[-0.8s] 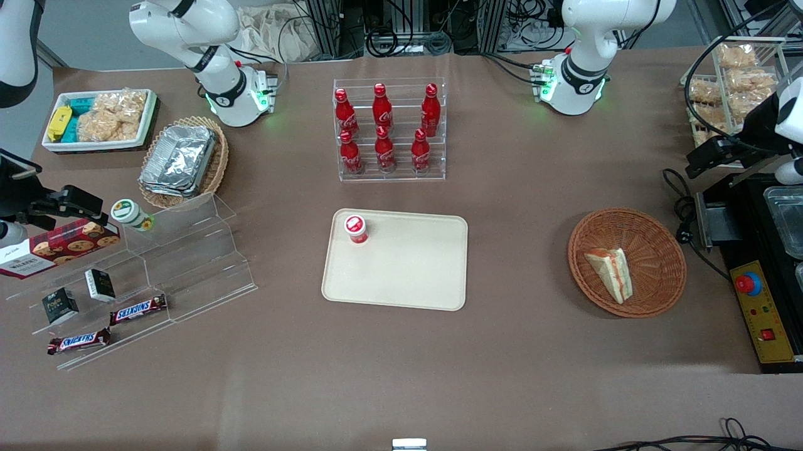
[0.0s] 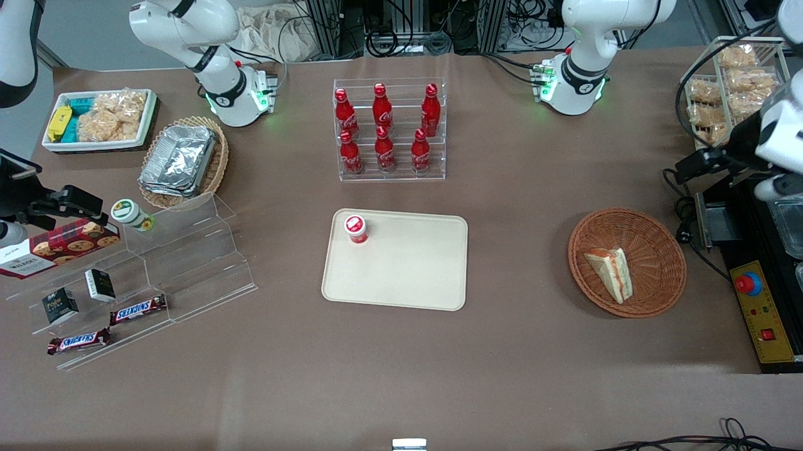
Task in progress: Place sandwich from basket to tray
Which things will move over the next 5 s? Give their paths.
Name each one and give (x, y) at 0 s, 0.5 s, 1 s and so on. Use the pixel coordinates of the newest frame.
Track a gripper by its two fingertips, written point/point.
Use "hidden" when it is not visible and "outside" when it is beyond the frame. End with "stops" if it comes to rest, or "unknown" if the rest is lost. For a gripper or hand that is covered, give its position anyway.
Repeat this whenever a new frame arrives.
wrapped triangular sandwich: (611, 272) (611, 272) (611, 272) (612, 275) (627, 265) (639, 204) (525, 203) (458, 235) hidden hidden hidden
gripper: (680, 190)/(727, 180) (629, 255)/(667, 245) (599, 277)/(632, 267) (603, 277)/(618, 272) (627, 267)/(634, 265) (642, 194)/(650, 192) (508, 152)/(516, 150) (431, 227)/(437, 225) (440, 271)/(445, 268) (437, 276)/(447, 271) (452, 291)/(482, 269)

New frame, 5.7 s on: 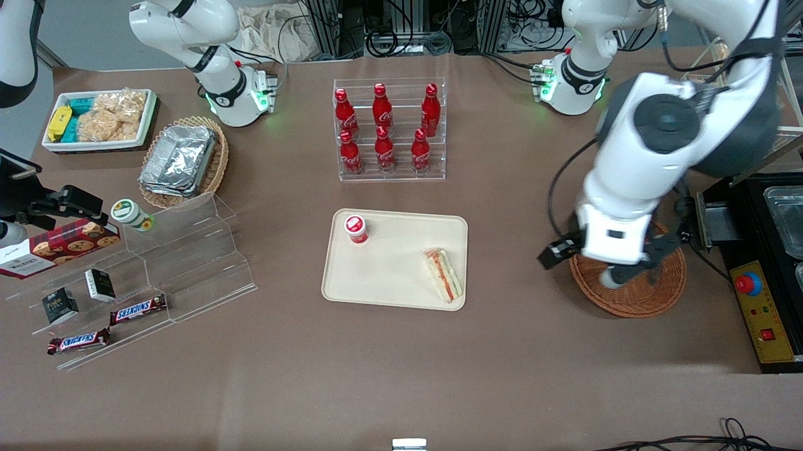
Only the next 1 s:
gripper: (555, 274)/(592, 250) (645, 238)/(692, 224) (688, 203)/(737, 192)

